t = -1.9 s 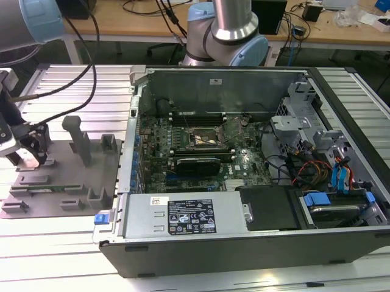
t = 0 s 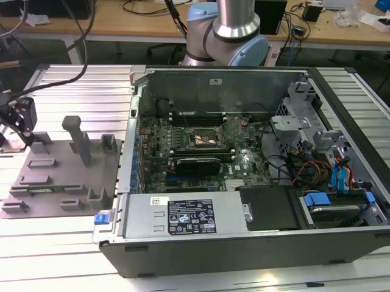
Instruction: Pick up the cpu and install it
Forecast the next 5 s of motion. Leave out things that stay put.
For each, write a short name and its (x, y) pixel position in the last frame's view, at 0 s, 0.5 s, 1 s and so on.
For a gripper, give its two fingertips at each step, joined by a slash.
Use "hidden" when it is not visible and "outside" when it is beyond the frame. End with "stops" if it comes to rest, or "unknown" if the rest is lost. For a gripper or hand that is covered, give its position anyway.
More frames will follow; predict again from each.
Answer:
square silver CPU chip: (13, 144) (9, 139) (2, 124) hidden hidden hidden hidden hidden hidden hidden hidden
gripper: (33, 145)/(9, 147) (30, 141)/(6, 143) (27, 136)/(2, 137) (15, 119)/outside (8, 110)/outside (3, 102)/outside outside outside outside (1, 87)/outside (17, 87)/outside

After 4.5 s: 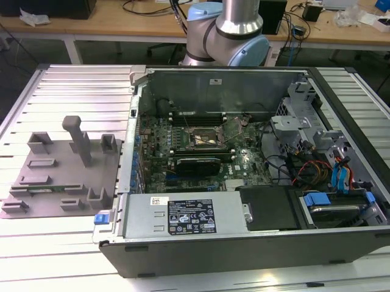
square silver CPU chip: hidden hidden hidden hidden (58, 82) (71, 82) (92, 82) (113, 82) (134, 82) (155, 81) (174, 81)
gripper: (1, 87)/outside (17, 87)/outside (36, 87)/(5, 88) (54, 86)/(25, 88) (71, 86)/(42, 87) (92, 86)/(63, 87) (112, 86)/(83, 87) (131, 86)/(103, 87) (152, 86)/(124, 87) (168, 86)/(141, 87) (186, 85)/(159, 87)

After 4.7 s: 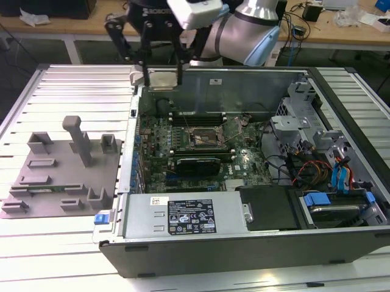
square silver CPU chip: (163, 81) (181, 81) (196, 81) (207, 81) (208, 84) (208, 87) (208, 90) (208, 93) (208, 96) (209, 101) (209, 103)
gripper: (175, 86)/(147, 87) (192, 85)/(165, 87) (213, 85)/(186, 86) (219, 85)/(193, 86) (220, 86)/(193, 88) (219, 90)/(194, 91) (220, 92)/(195, 93) (220, 96)/(195, 97) (220, 99)/(196, 101) (220, 104)/(197, 105) (220, 107)/(197, 108)

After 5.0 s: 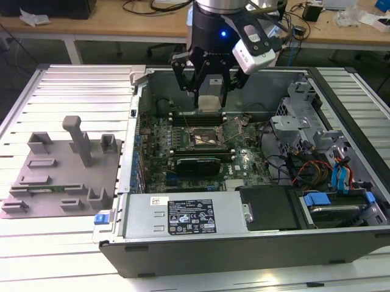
square silver CPU chip: (209, 103) (209, 109) (209, 113) (208, 116) stops
gripper: (220, 107)/(197, 108) (220, 110)/(198, 111) (219, 115)/(197, 116) (218, 117)/(197, 118) stops

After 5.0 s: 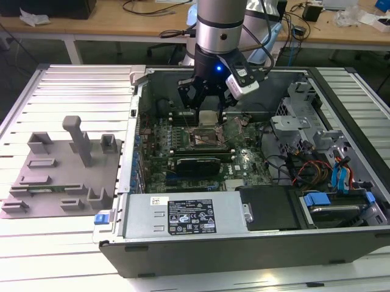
gripper: (217, 119)/(198, 120) (217, 119)/(198, 120) (217, 120)/(198, 120) (217, 122)/(198, 119) (217, 123)/(198, 118) (217, 124)/(199, 118) (216, 125)/(199, 117) (216, 126)/(200, 117) stops

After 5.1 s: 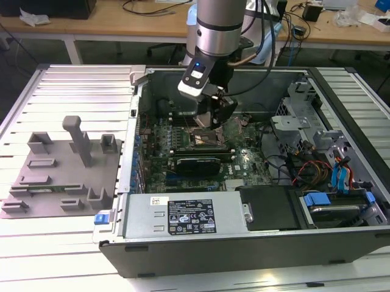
square silver CPU chip: (205, 120) (205, 120) (205, 120) (206, 121) (206, 121) (206, 123) (206, 125) (206, 127) (206, 129) (206, 131) (206, 133)
gripper: (213, 128)/(202, 116) (212, 129)/(203, 116) (211, 129)/(204, 116) (210, 130)/(205, 116) (210, 130)/(206, 117) (210, 132)/(206, 118) (210, 134)/(207, 121) (210, 135)/(207, 122) (209, 137)/(206, 124) (209, 139)/(206, 126) (209, 141)/(206, 128)

